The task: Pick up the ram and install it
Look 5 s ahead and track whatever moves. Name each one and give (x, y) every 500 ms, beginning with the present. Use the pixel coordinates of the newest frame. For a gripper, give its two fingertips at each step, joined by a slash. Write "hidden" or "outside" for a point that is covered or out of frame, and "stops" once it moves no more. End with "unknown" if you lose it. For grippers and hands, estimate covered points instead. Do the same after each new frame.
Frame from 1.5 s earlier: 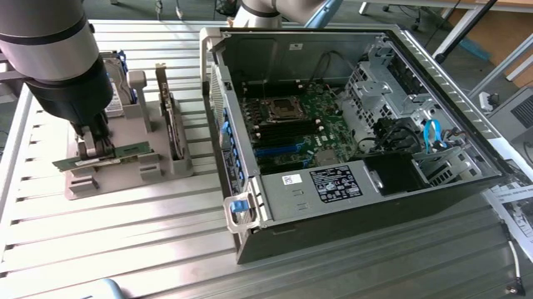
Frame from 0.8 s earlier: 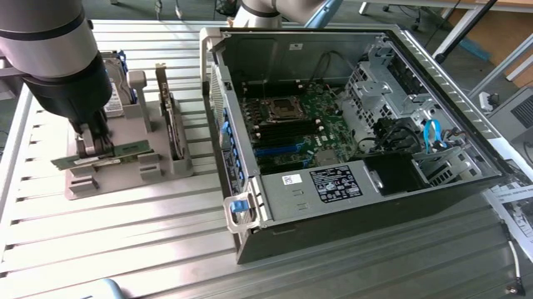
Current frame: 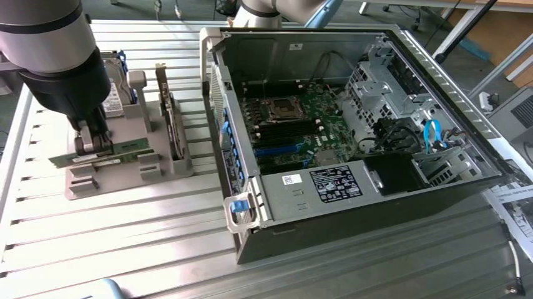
green RAM stick: (100, 153) (99, 151) (98, 150) (97, 148) (96, 147) (95, 145) (93, 143) (92, 141) (91, 138) (89, 136) (87, 133)
gripper: (98, 166)/(97, 168) (97, 164)/(96, 166) (96, 163)/(96, 165) (95, 161)/(95, 163) (95, 160)/(94, 162) (94, 158)/(93, 160) (93, 156)/(92, 158) (92, 154)/(91, 157) (91, 152)/(90, 154) (90, 150)/(89, 152) (88, 148)/(88, 150)

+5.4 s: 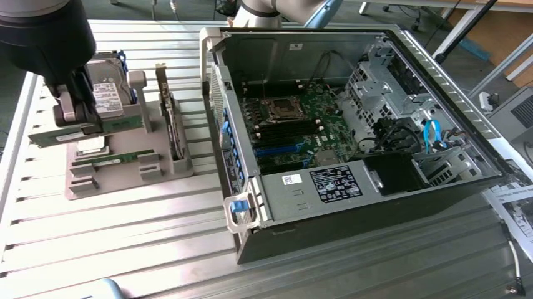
green RAM stick: (86, 132) (84, 129) (83, 126) (81, 124) (79, 119) (76, 115) (74, 111) (72, 107) (70, 104) (67, 100) (65, 97)
gripper: (87, 146)/(87, 148) (86, 144)/(86, 146) (85, 141)/(84, 143) (84, 138)/(83, 141) (82, 136)/(82, 138) (80, 131)/(79, 134) (78, 128)/(78, 131) (77, 125)/(76, 127) (75, 122)/(75, 125) (74, 119)/(73, 122) (72, 116)/(71, 119)

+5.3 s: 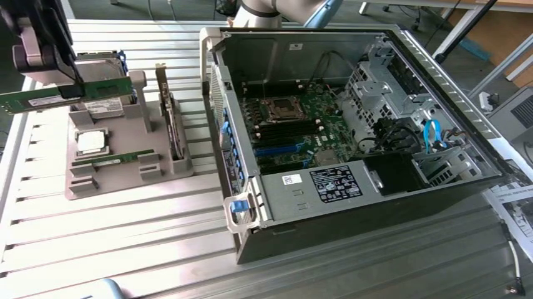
green RAM stick: (63, 96) (61, 93) (57, 88) (53, 83) (49, 77) (46, 71) (45, 71) (47, 71) (54, 70) (62, 70) (70, 70)
gripper: (71, 115)/(71, 117) (70, 112)/(69, 115) (68, 109)/(68, 111) (66, 105)/(66, 107) (64, 101)/(63, 103) (61, 96)/(61, 98) (61, 94)/(60, 97) (61, 94)/(60, 97) (63, 95)/(62, 97) (69, 95)/(68, 97) (76, 96)/(75, 98)

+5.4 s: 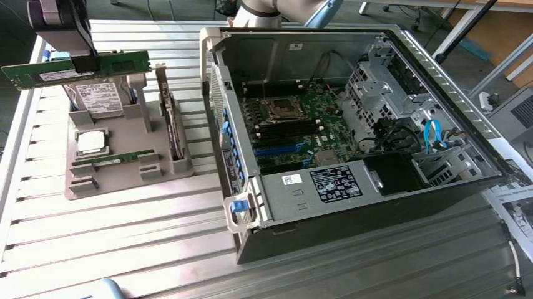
green RAM stick: (77, 70) (79, 71) (82, 72) (85, 73) (88, 74) (91, 75) (95, 76) (98, 77) (100, 78) (102, 79) (104, 80)
gripper: (80, 96)/(79, 98) (83, 97)/(83, 99) (85, 98)/(85, 100) (88, 100)/(87, 102) (89, 101)/(89, 103) (92, 102)/(91, 104) (94, 103)/(94, 105) (97, 104)/(96, 106) (98, 105)/(98, 107) stops

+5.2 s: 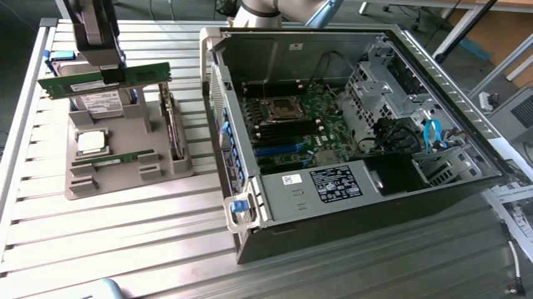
green RAM stick: (105, 81) (109, 81) (112, 81) (116, 82) (119, 82) (124, 82) (128, 83) (131, 84) (134, 84) (137, 85) (140, 85)
gripper: (102, 107)/(101, 109) (104, 108)/(103, 110) (107, 108)/(106, 110) (110, 109)/(109, 111) (113, 110)/(112, 112) (116, 111)/(115, 113) (119, 111)/(119, 113) (122, 112)/(122, 114) (124, 113)/(124, 115) (127, 113)/(126, 115) (129, 114)/(129, 116)

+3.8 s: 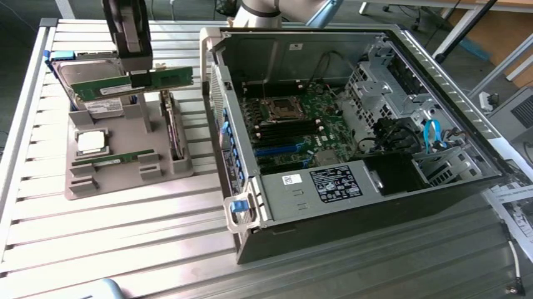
green RAM stick: (132, 84) (136, 85) (139, 85) (142, 86) (145, 86) (149, 86) (153, 86) (157, 86) (161, 86) (164, 86) (167, 87)
gripper: (124, 112)/(123, 115) (126, 113)/(125, 115) (128, 114)/(128, 116) (131, 114)/(130, 117) (133, 115)/(133, 117) (136, 115)/(136, 117) (140, 116)/(140, 118) (143, 116)/(143, 119) (146, 117)/(145, 119) (149, 117)/(148, 120) (151, 118)/(151, 120)

